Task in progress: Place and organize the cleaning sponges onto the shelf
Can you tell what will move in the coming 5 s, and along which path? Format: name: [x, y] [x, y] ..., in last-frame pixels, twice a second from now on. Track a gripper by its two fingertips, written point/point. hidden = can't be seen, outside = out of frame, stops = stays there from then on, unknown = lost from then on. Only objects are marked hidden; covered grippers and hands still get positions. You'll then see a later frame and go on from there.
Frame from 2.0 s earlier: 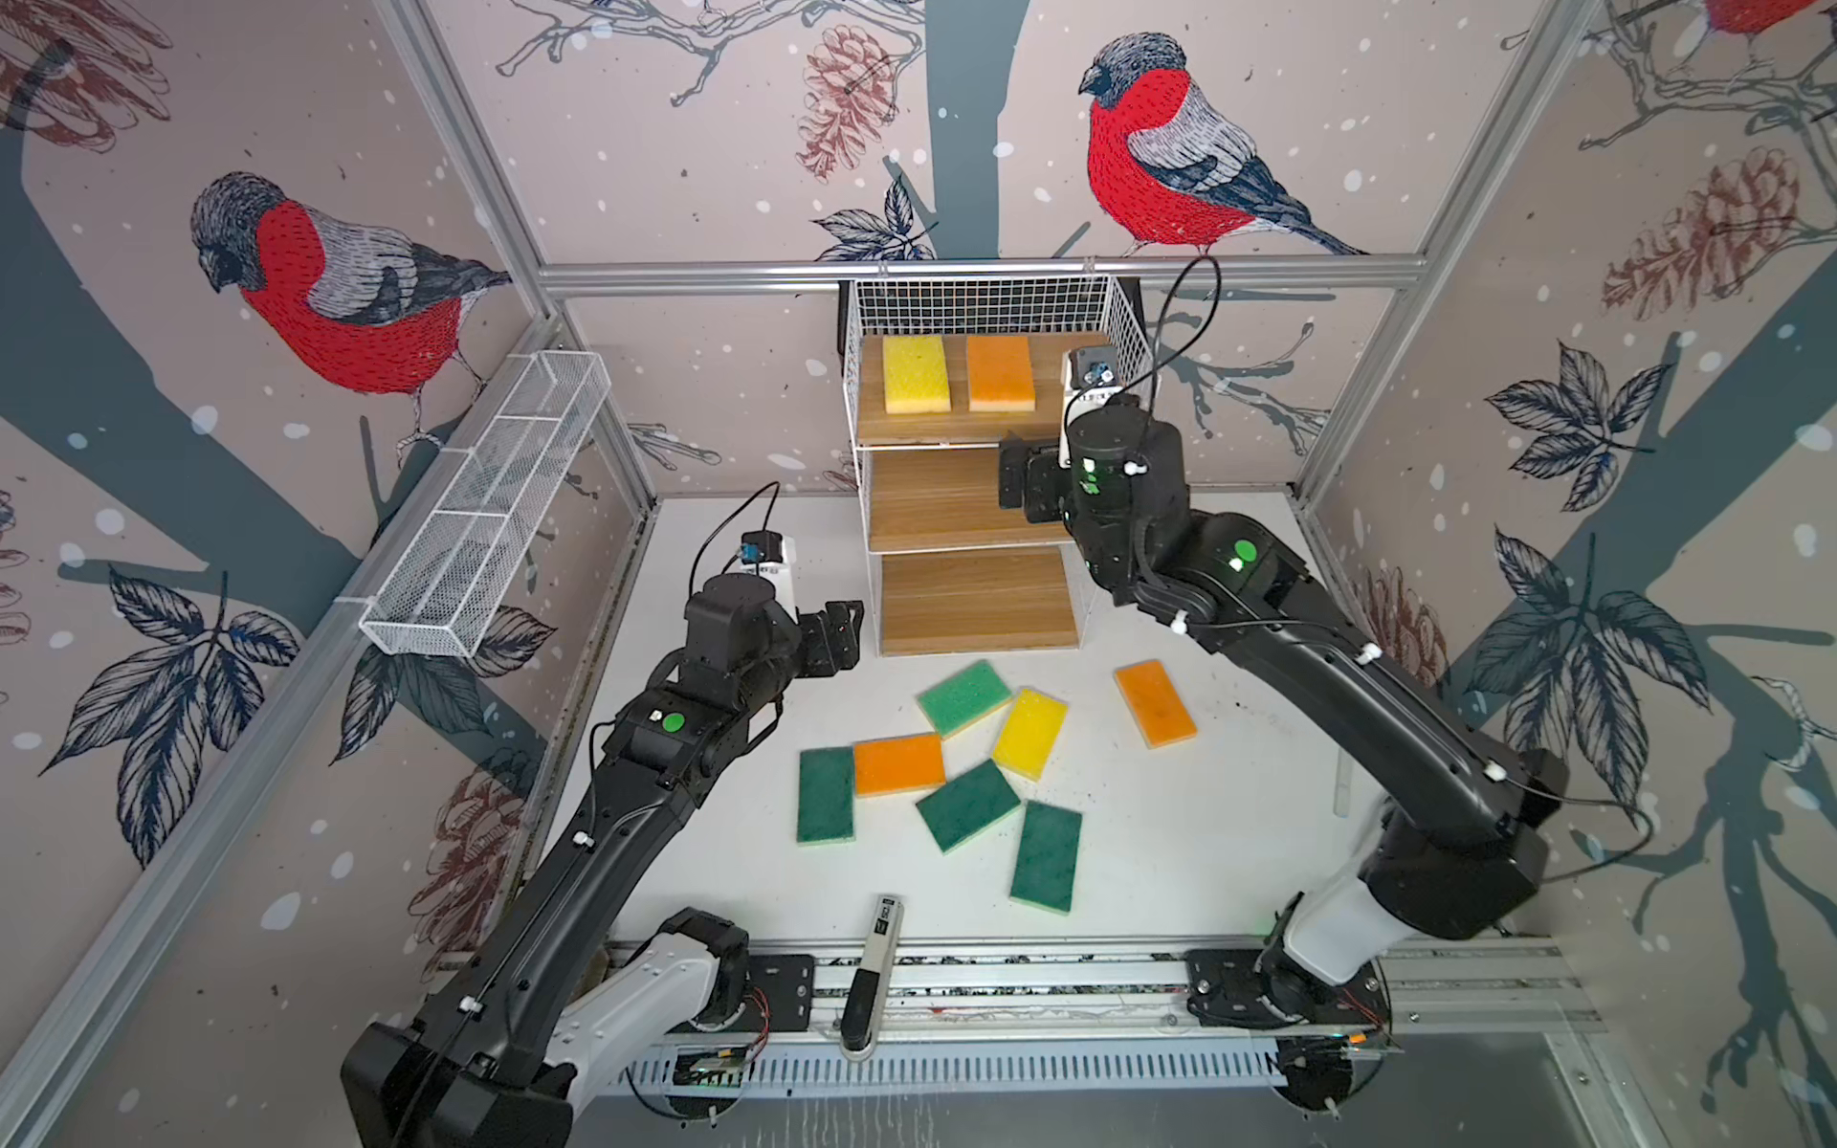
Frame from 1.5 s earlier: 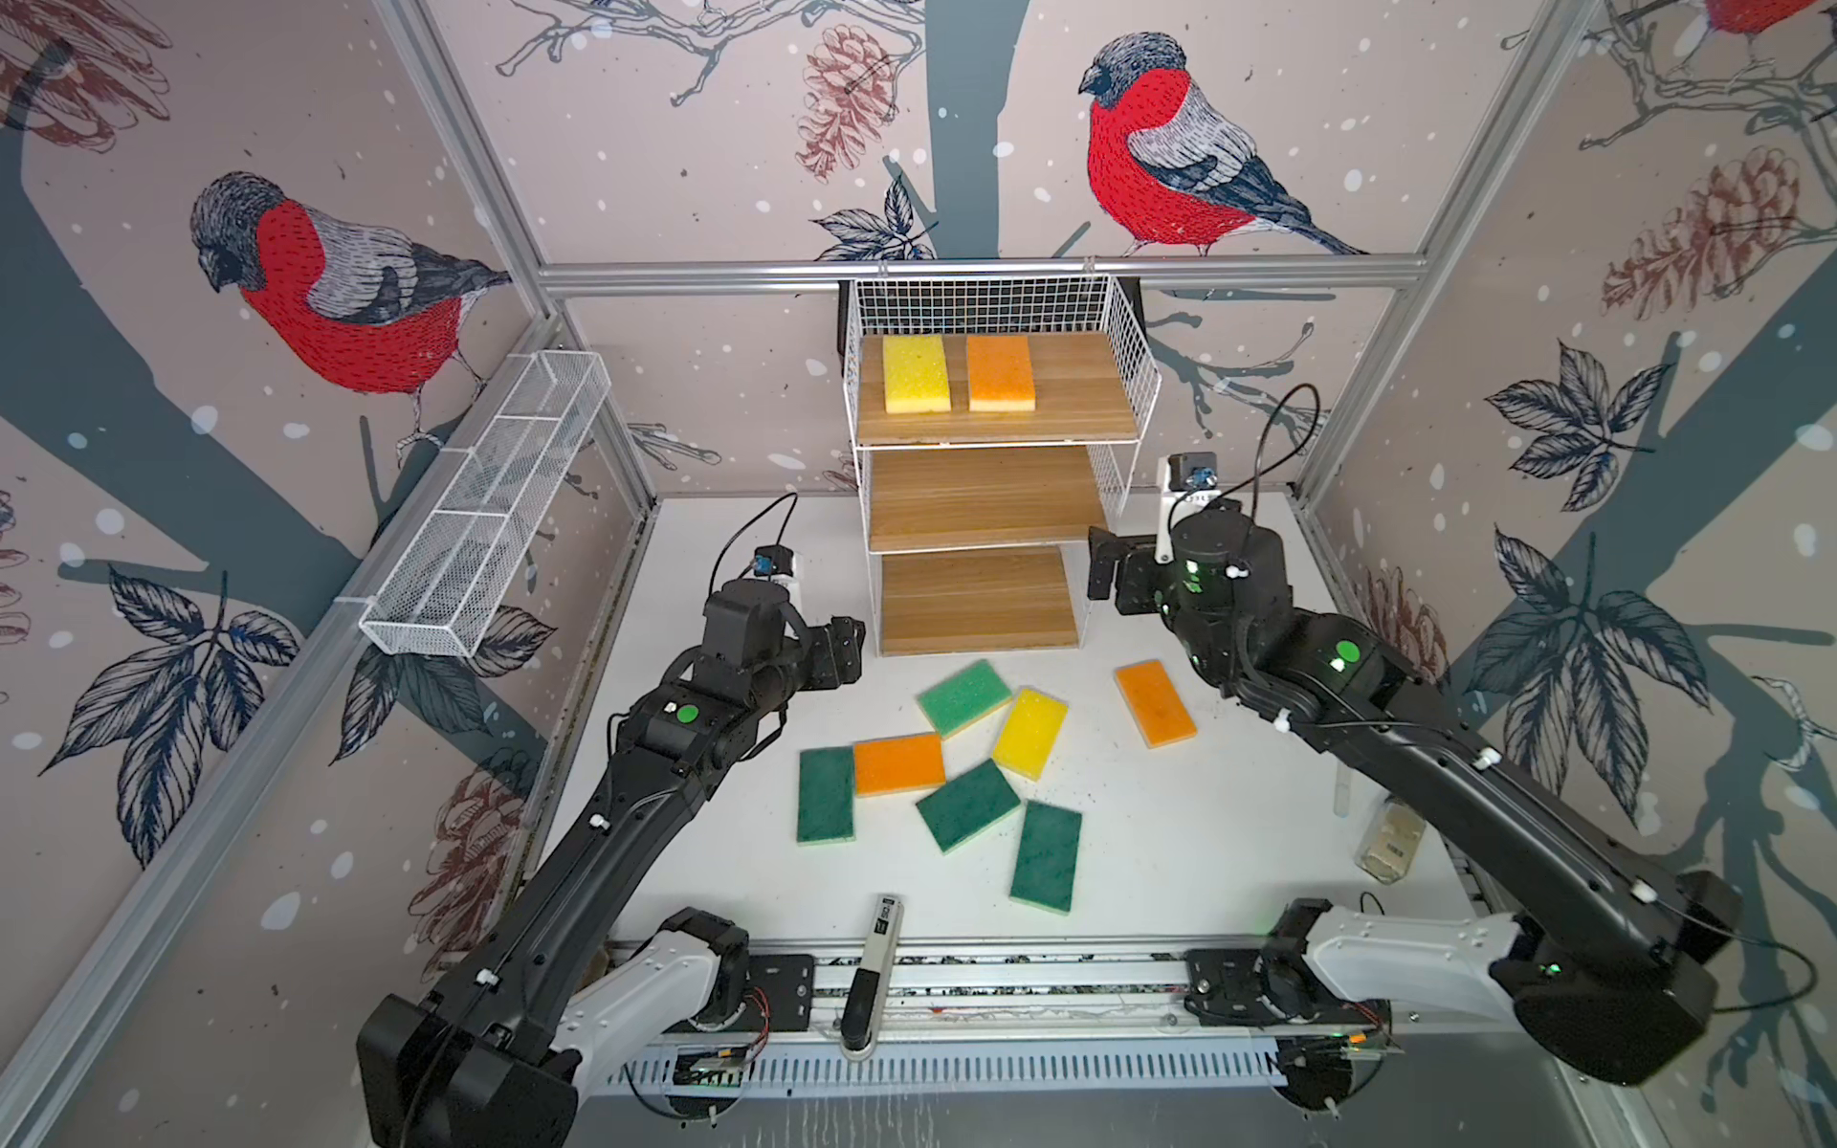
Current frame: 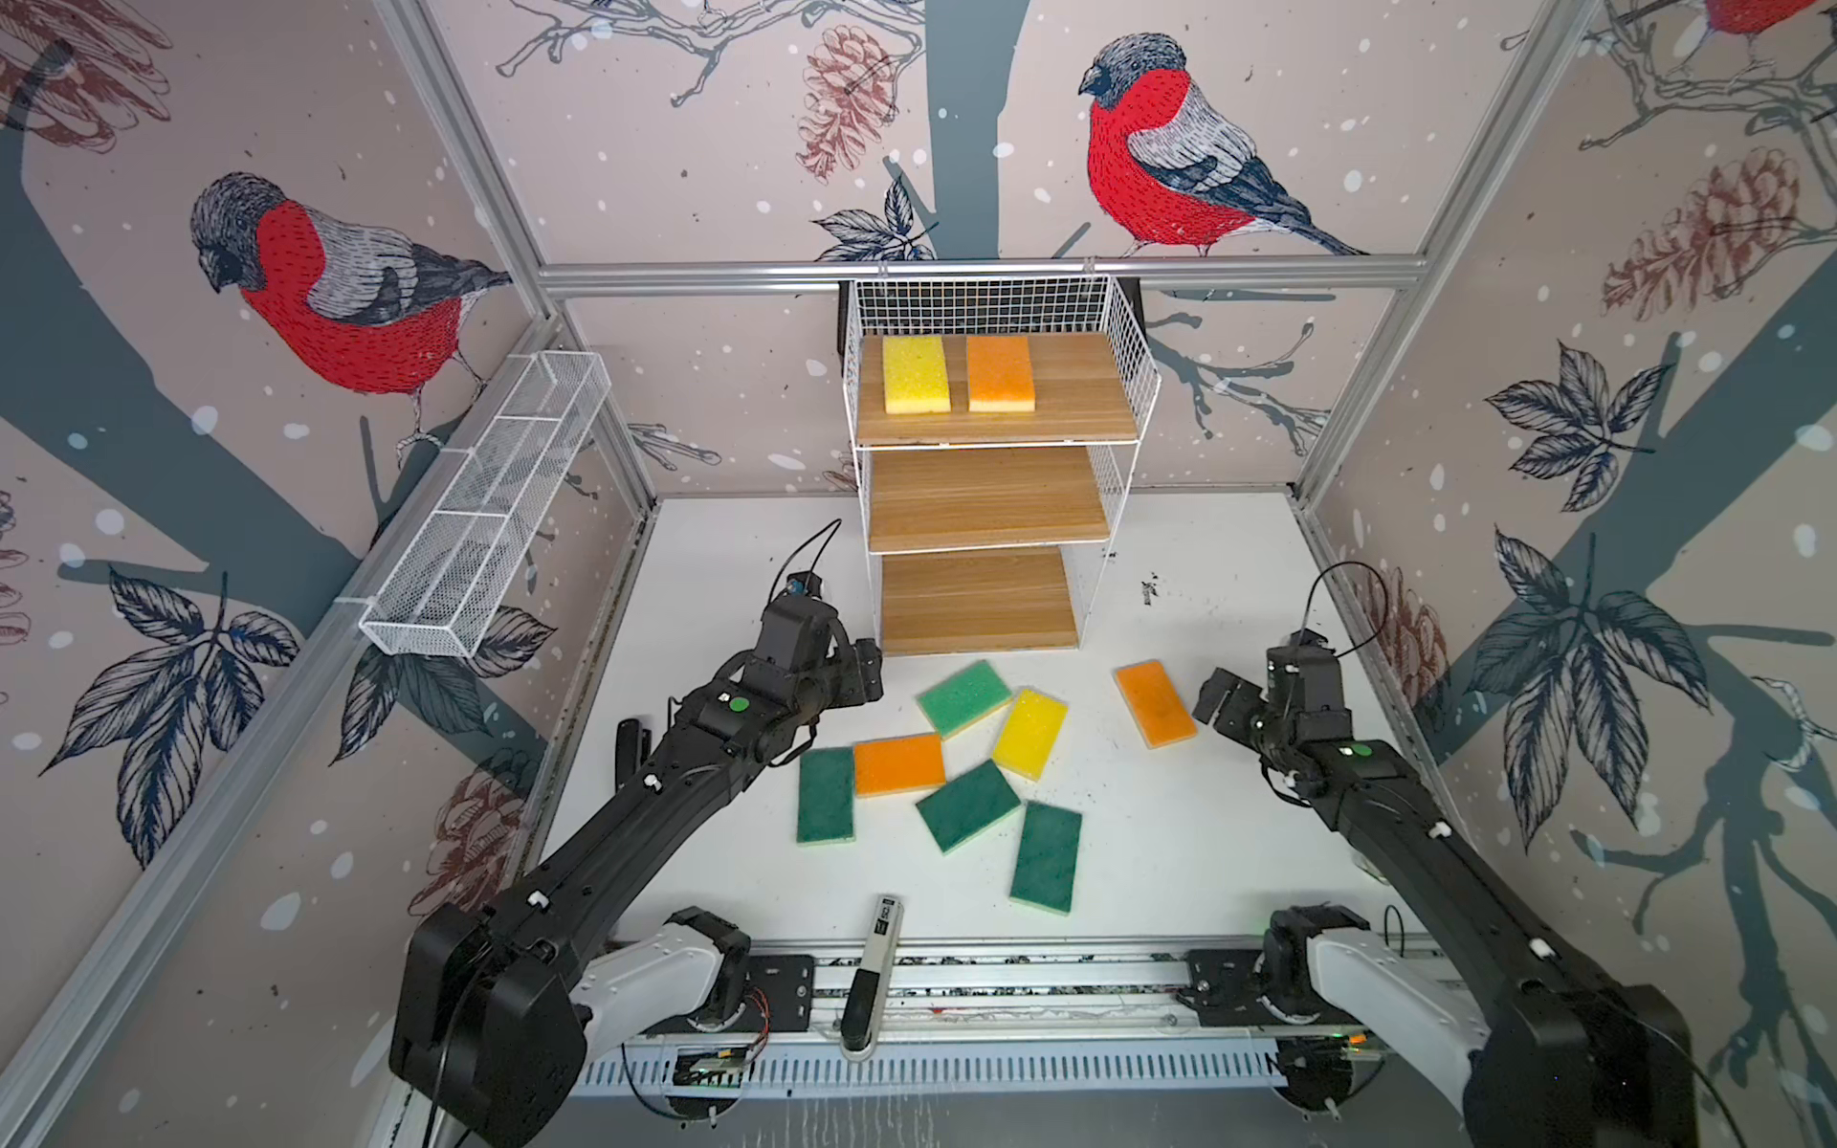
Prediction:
orange sponge: [1154, 700] [1154, 700] [1154, 700] [1154, 700] [1154, 700] [1154, 700] [1152, 698] [1151, 697] [1148, 697] [1140, 695] [1134, 656]
robot's right gripper: [1205, 688]/[1274, 722] [1175, 688]/[1233, 719] [1141, 690]/[1197, 712] [1117, 702]/[1175, 718] [1109, 716]/[1171, 730] [1113, 720]/[1178, 732] [1112, 725]/[1174, 734] [1114, 728]/[1172, 735] [1116, 727]/[1163, 732] [1112, 727]/[1155, 729] [1106, 694]/[1151, 696]

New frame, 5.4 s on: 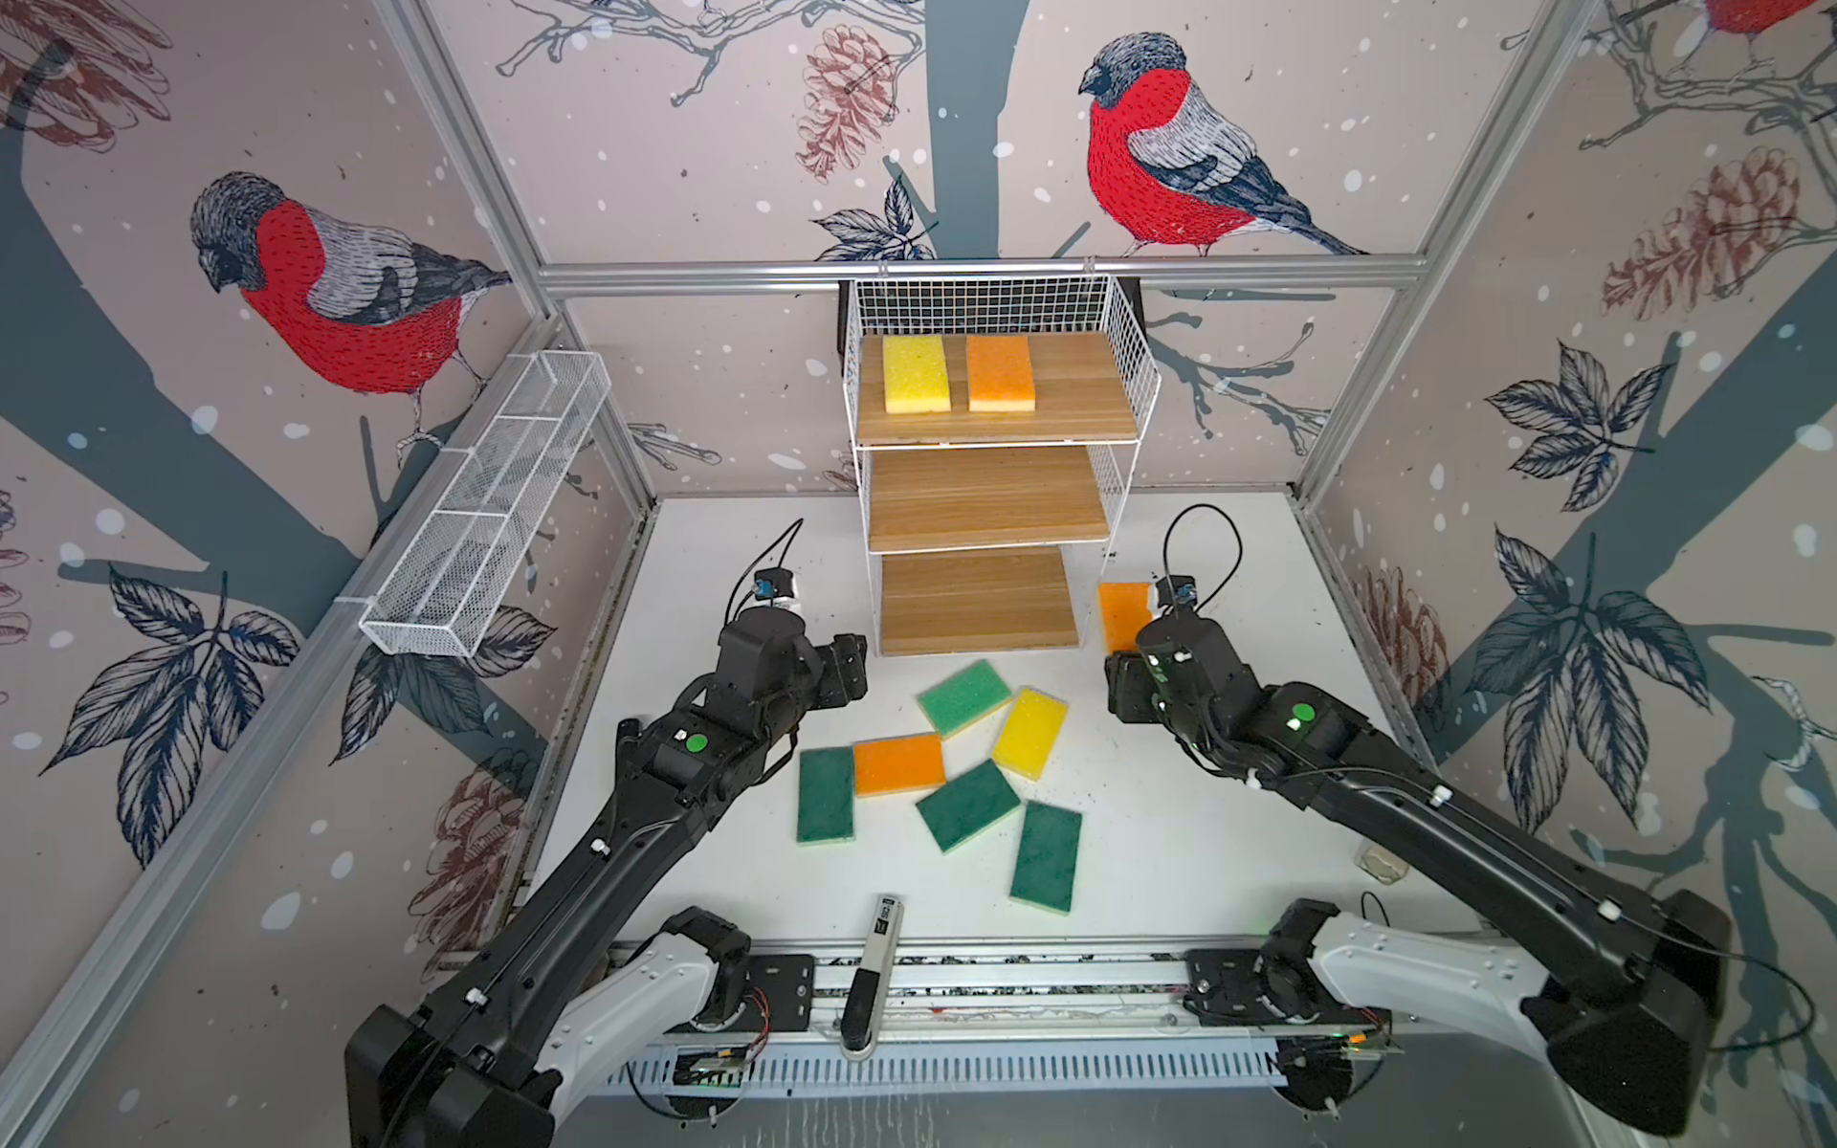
orange sponge: [1128, 620] [1109, 574] [1090, 511] [1096, 432] [1085, 371] [1082, 342] [1081, 340] [1079, 341] [1079, 348] [1078, 356] [1074, 370]
robot's left gripper: [806, 650]/[863, 642] [802, 640]/[861, 634] [793, 628]/[854, 622] [790, 624]/[852, 618] stops
robot's right gripper: [1107, 665]/[1156, 666] [1087, 625]/[1138, 622] [1069, 567]/[1126, 559] [1066, 485]/[1127, 477] [1058, 423]/[1119, 417] [1049, 395]/[1110, 391] stops

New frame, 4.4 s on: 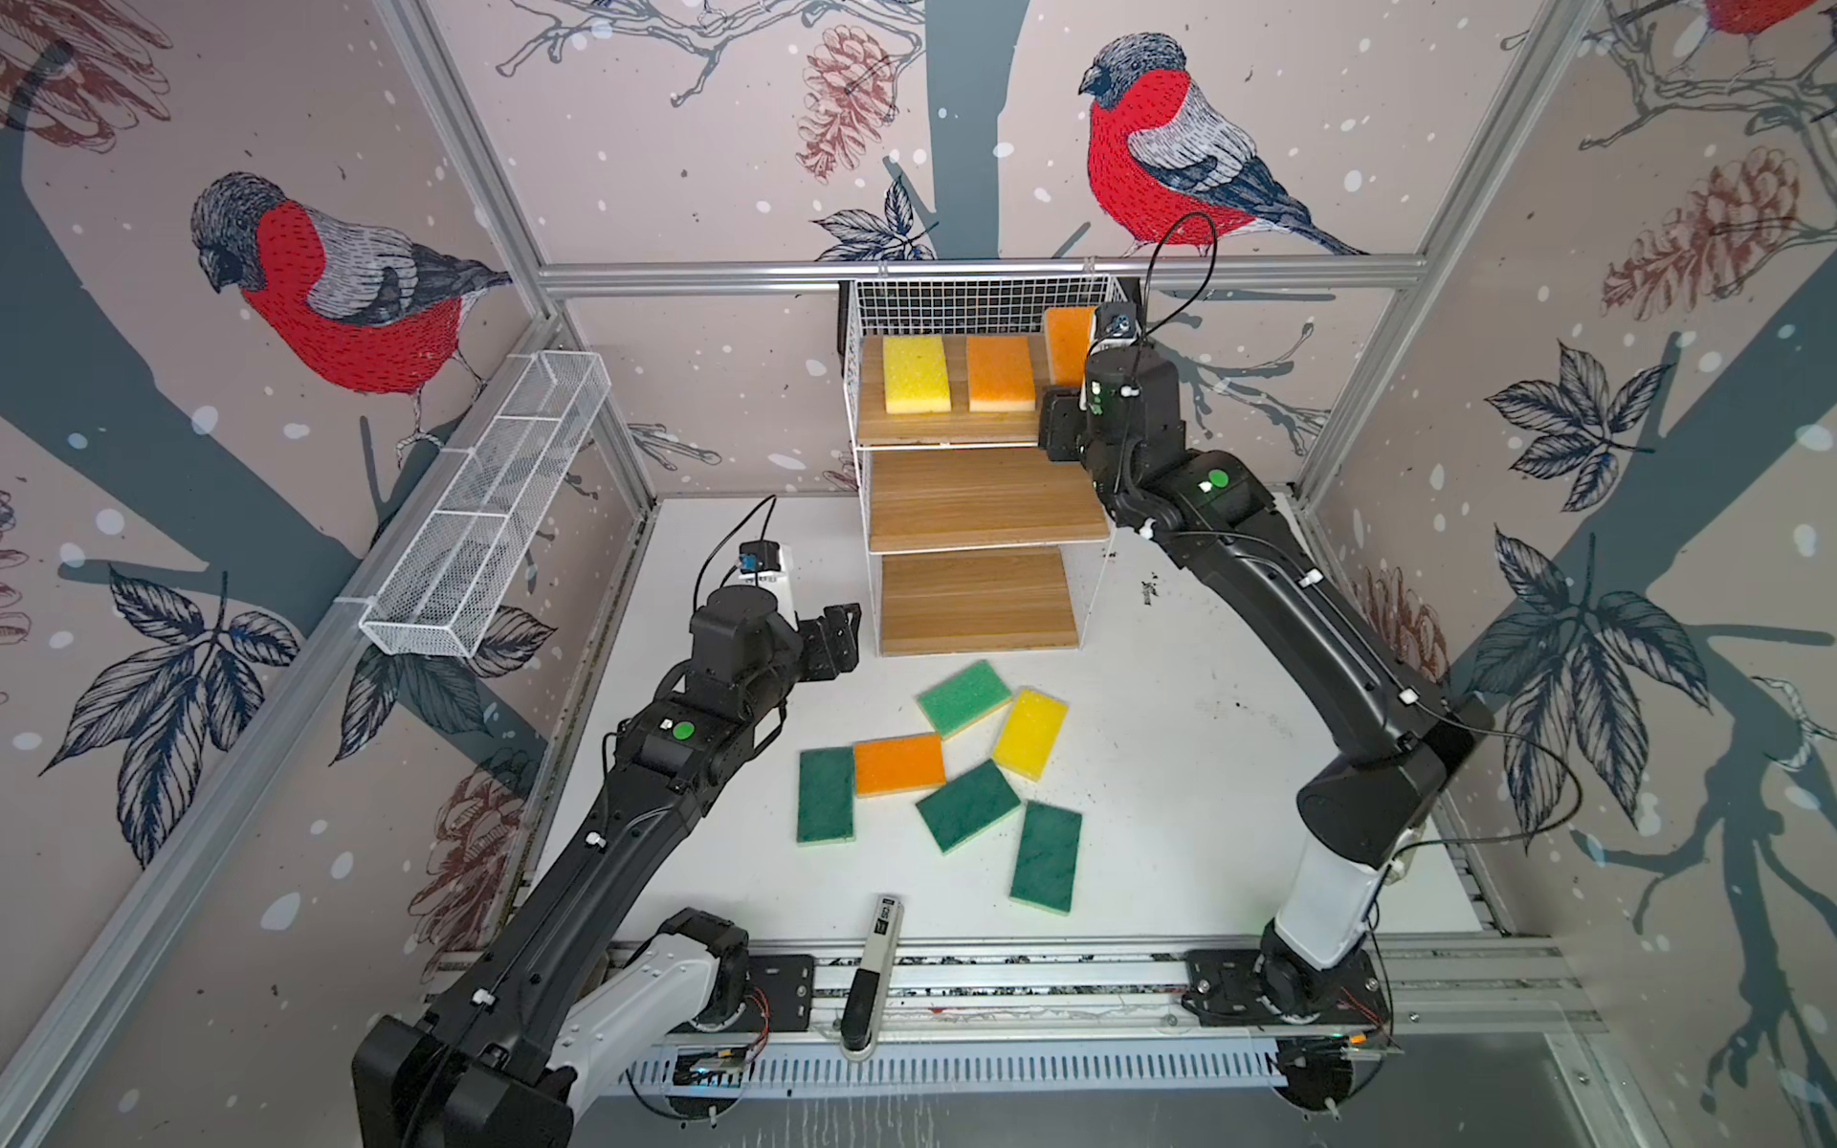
robot's right gripper: [1051, 391]/[1114, 390] [1047, 391]/[1116, 390] [1040, 391]/[1118, 389] [1066, 395]/[1136, 393] [1093, 398]/[1133, 396] [1068, 405]/[1100, 402] [1064, 406]/[1097, 403] [1063, 408]/[1097, 405] [1057, 413]/[1093, 408] stops

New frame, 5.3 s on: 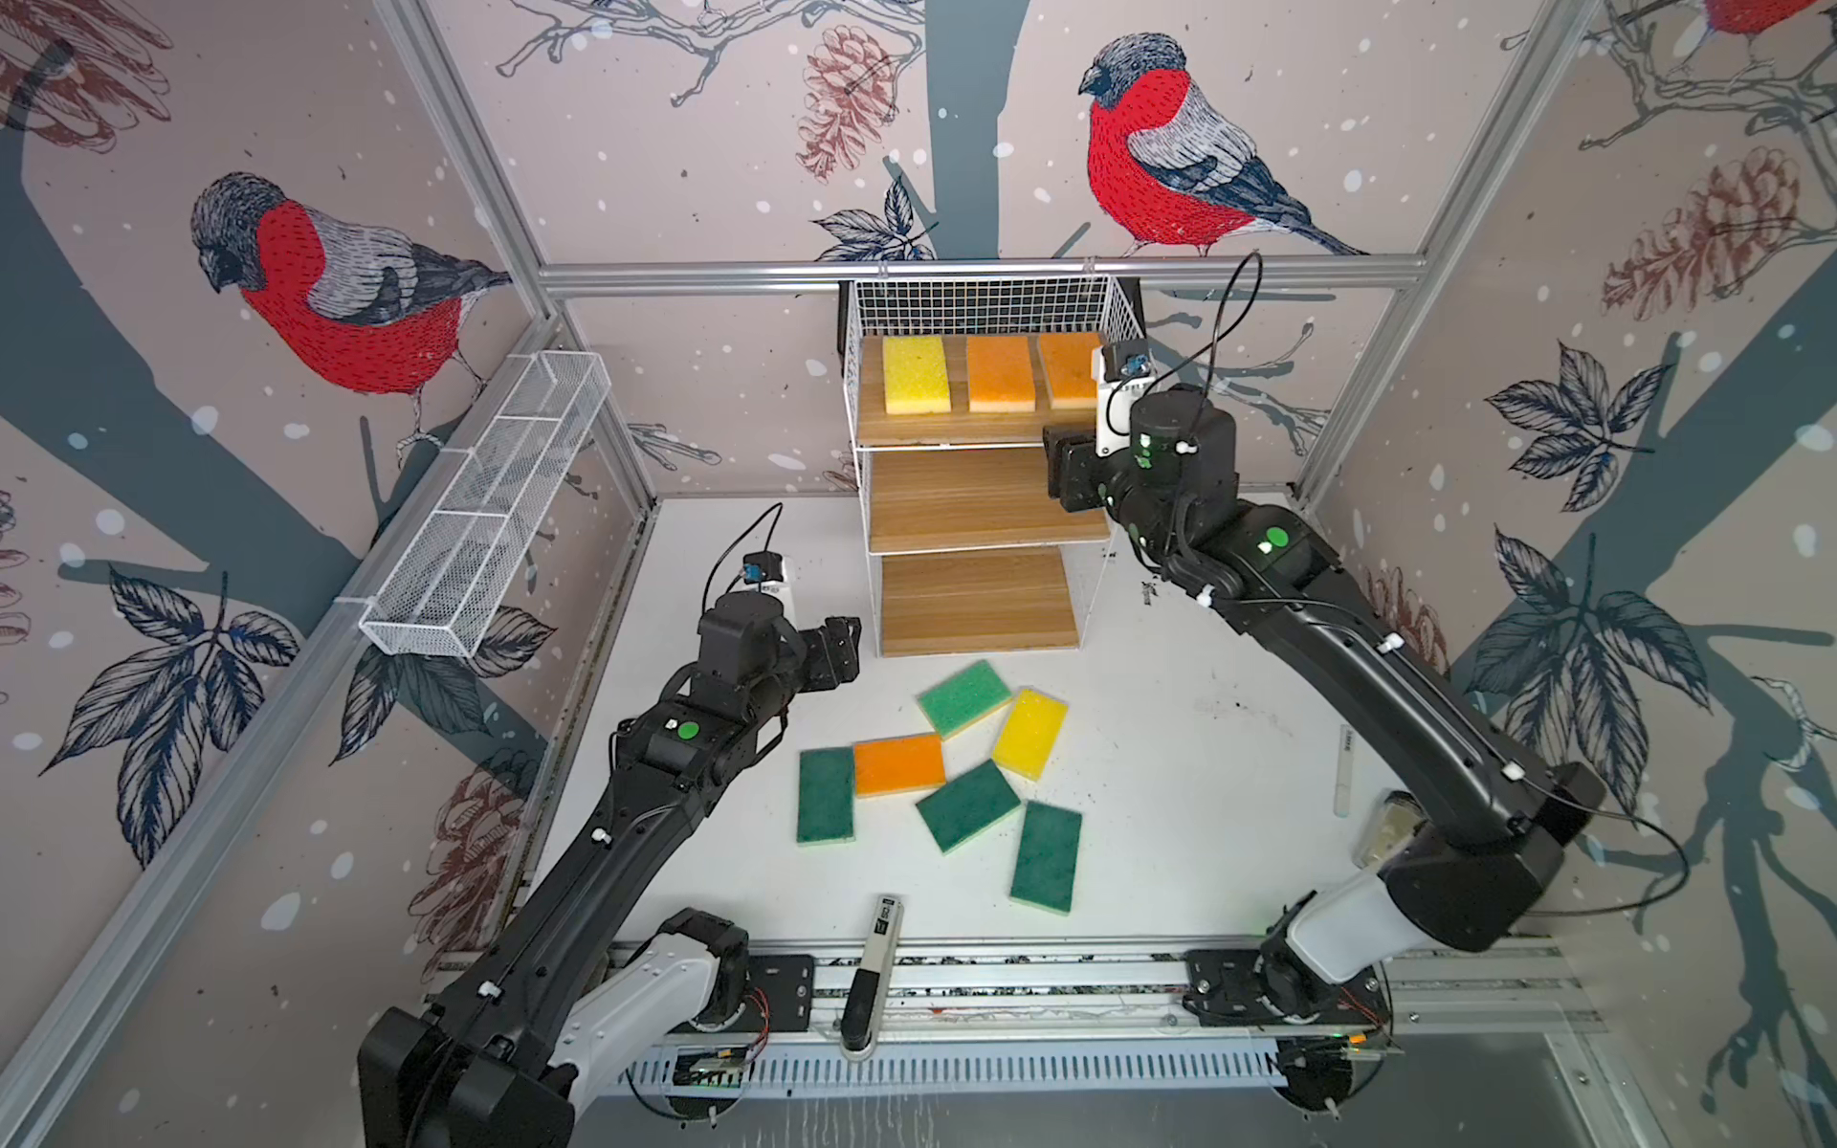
robot's left gripper: [799, 630]/[857, 623] [796, 656]/[855, 649] [794, 687]/[852, 679] [809, 719]/[865, 714] [841, 731]/[897, 733] [844, 746]/[899, 750] [851, 767]/[904, 772] [889, 760]/[933, 773] [891, 772]/[921, 783] [886, 781]/[915, 793] [895, 767]/[923, 778]
robot's right gripper: [1045, 431]/[1105, 421] [1058, 478]/[1137, 463] [1071, 560]/[1145, 549] [1065, 625]/[1134, 619] [1066, 663]/[1132, 660] [1057, 684]/[1120, 681] [1055, 700]/[1116, 698] [1054, 705]/[1115, 703] [1057, 709]/[1117, 709] stops

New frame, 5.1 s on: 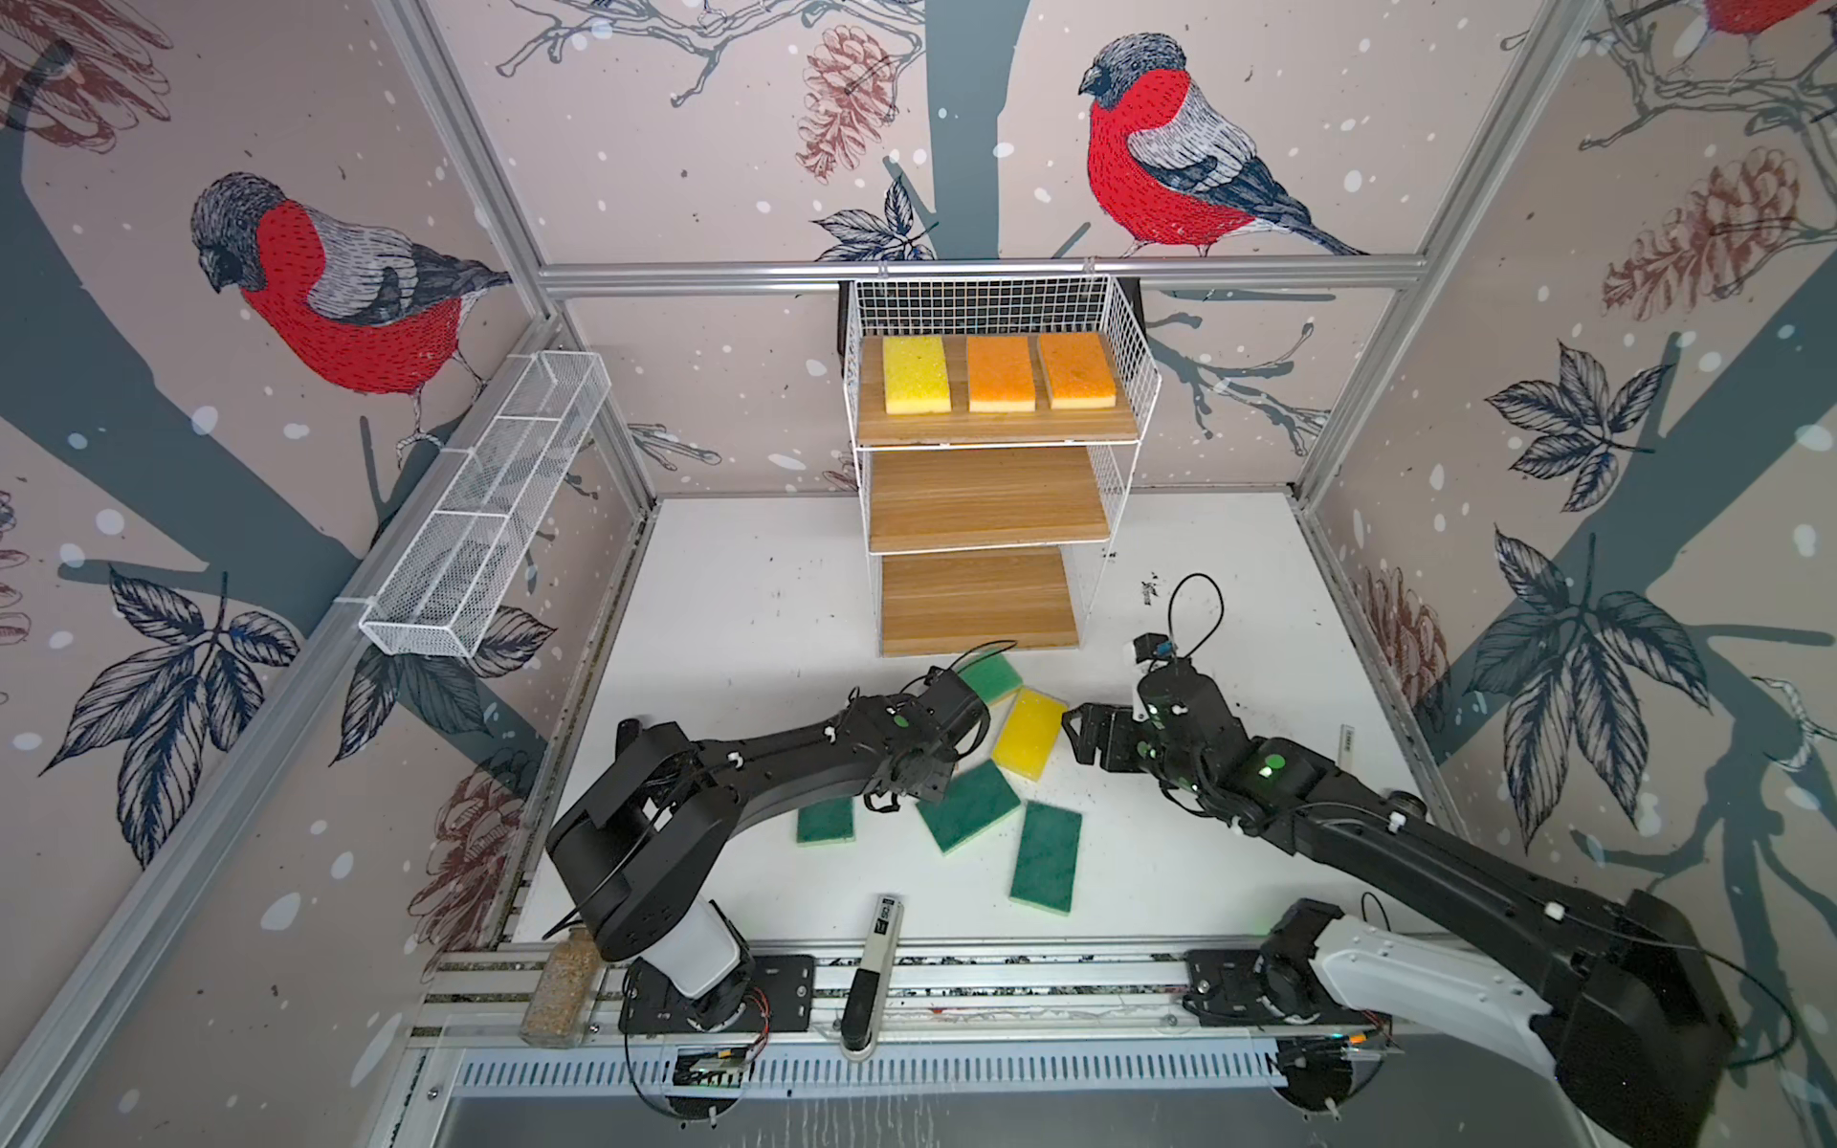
robot's left gripper: [901, 761]/[929, 772] [891, 738]/[927, 747] [865, 708]/[900, 712] [876, 712]/[907, 716] [874, 733]/[906, 735] [872, 757]/[917, 761] [873, 740]/[927, 763] [875, 744]/[924, 780] stops

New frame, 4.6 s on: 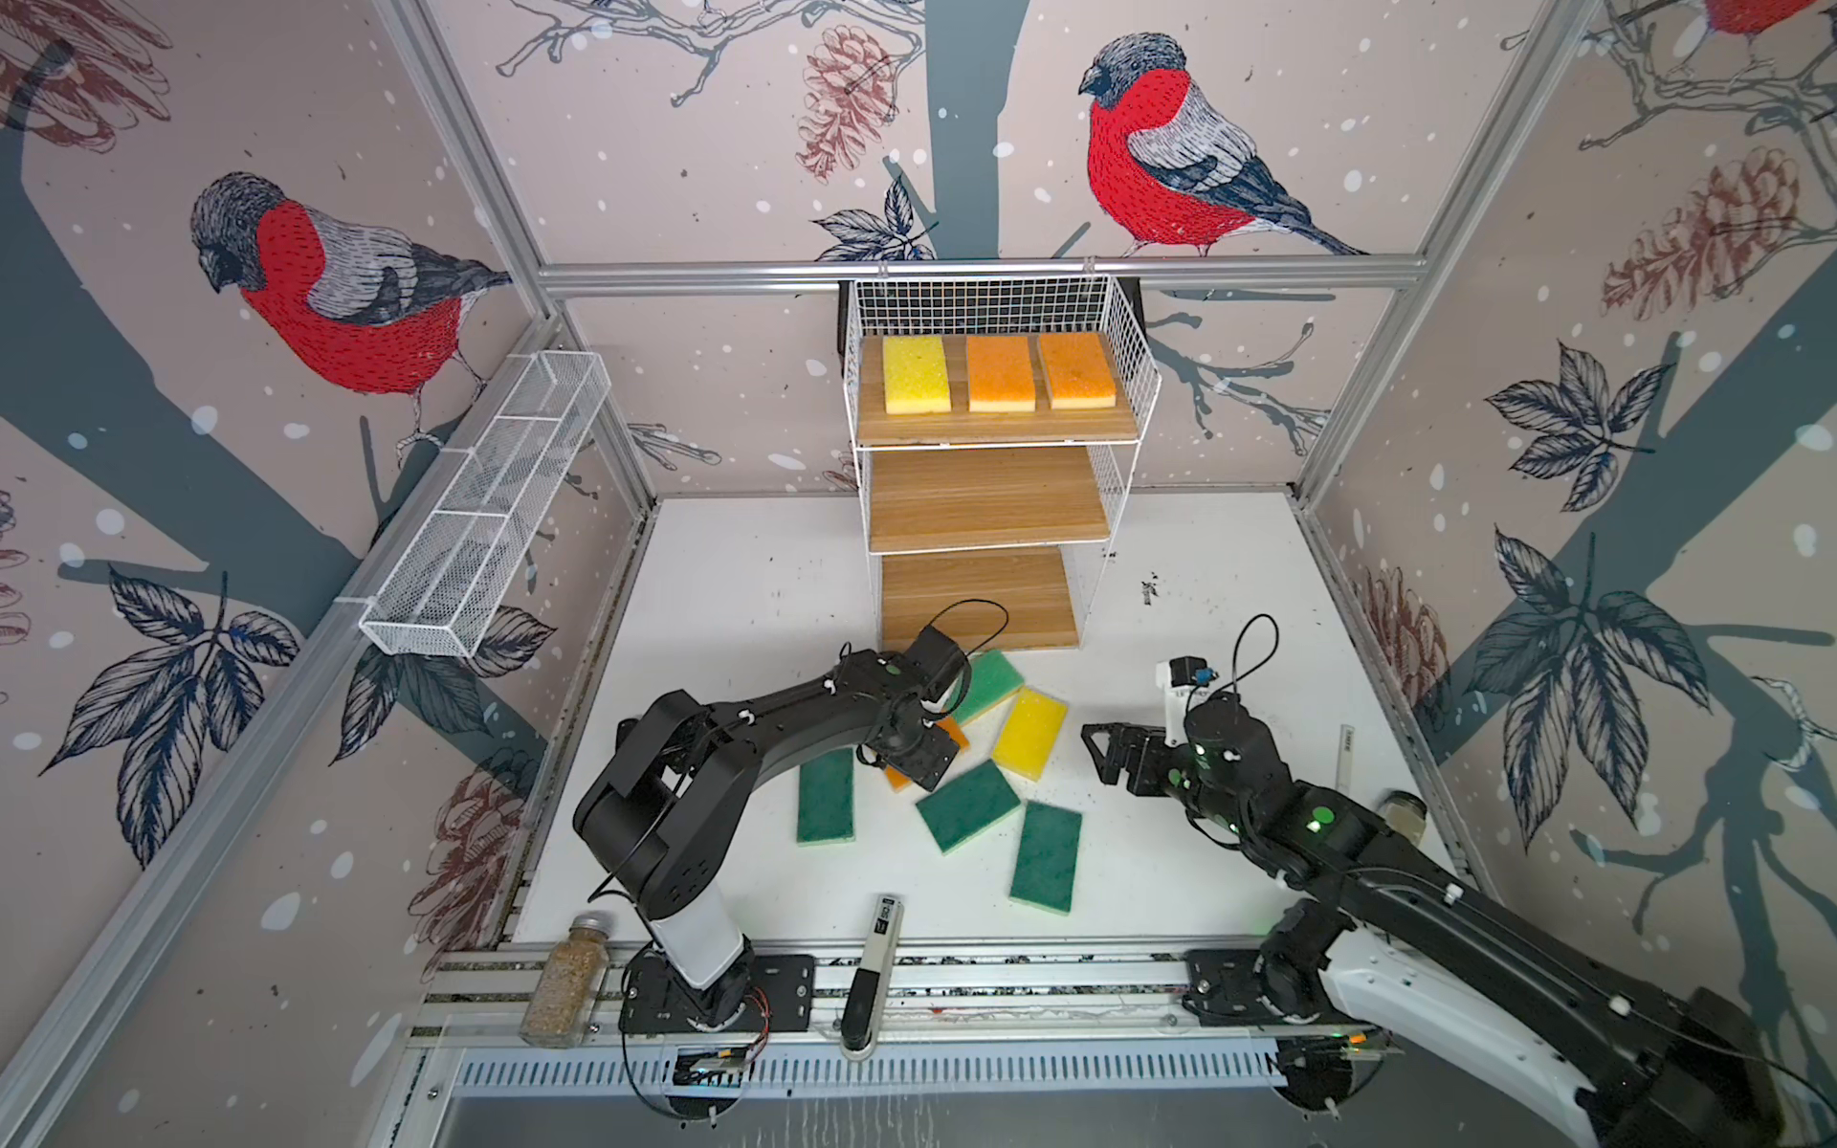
orange sponge: [921, 755] [919, 752] [918, 752] [920, 750] [921, 749] [921, 740] [921, 723] [916, 659] [917, 600] [924, 547] [929, 503]
robot's left gripper: [884, 738]/[934, 771] [874, 744]/[931, 780] [878, 757]/[931, 788] [875, 775]/[925, 797] [873, 765]/[929, 789] [892, 768]/[937, 789] [883, 739]/[925, 752] [878, 705]/[922, 710] [879, 630]/[925, 627] [895, 577]/[942, 573] [905, 547]/[952, 543]

